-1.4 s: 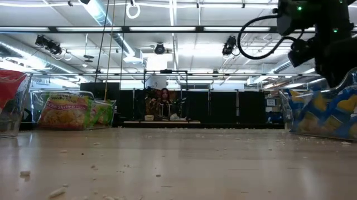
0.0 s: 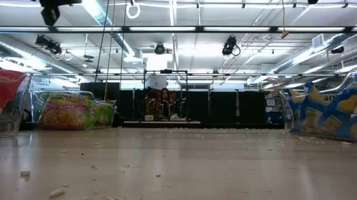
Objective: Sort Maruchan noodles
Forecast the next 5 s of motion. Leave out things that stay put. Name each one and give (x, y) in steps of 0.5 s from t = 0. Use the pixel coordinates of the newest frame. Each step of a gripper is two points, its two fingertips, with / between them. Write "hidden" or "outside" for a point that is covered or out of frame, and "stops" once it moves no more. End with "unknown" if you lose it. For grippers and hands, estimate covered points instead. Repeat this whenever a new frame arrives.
robot's left gripper: (85, 2)/outside outside outside outside (70, 26)/(66, 23) stops
robot's right gripper: outside outside outside (301, 10)/(294, 16) (281, 47)/(278, 51) (271, 59)/(270, 62) stops

